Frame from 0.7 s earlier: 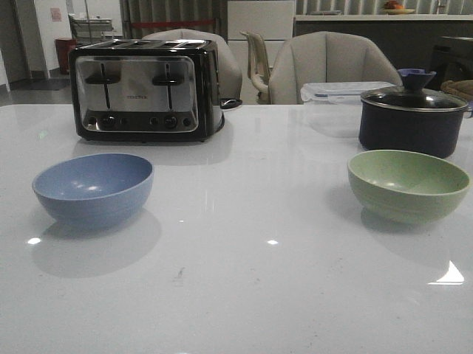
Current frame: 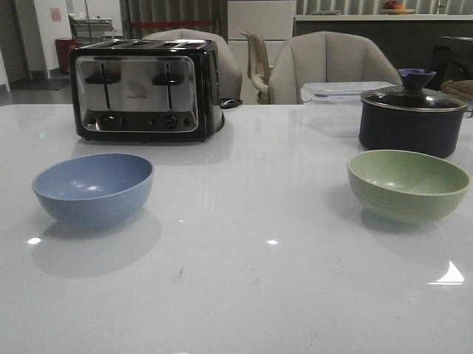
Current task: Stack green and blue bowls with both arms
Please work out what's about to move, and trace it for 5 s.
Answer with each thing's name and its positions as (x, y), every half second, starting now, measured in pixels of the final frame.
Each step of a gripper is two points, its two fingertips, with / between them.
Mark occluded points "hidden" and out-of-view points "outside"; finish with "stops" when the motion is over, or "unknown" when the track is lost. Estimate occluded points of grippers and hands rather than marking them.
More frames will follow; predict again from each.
green bowl: (409, 186) (409, 186) (409, 186) (409, 186) (409, 186) (409, 186) (409, 186) (405, 178) (382, 158) (296, 165) (268, 219)
robot's right gripper: outside outside outside outside outside outside (445, 169)/outside (433, 196)/(461, 195) (423, 140)/(440, 139) (324, 158)/(339, 156) (295, 214)/(325, 209)

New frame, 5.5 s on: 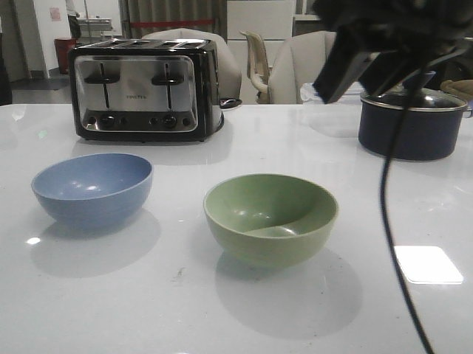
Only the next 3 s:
blue bowl: (93, 190) (93, 190) (93, 190) (93, 190) (93, 190) (92, 139) (170, 96)
robot's left gripper: outside outside outside outside/(50, 177) (37, 199)/(63, 203) (37, 162)/(47, 163) (108, 59)/(118, 60)
robot's right gripper: (327, 97)/(367, 91) outside outside stops

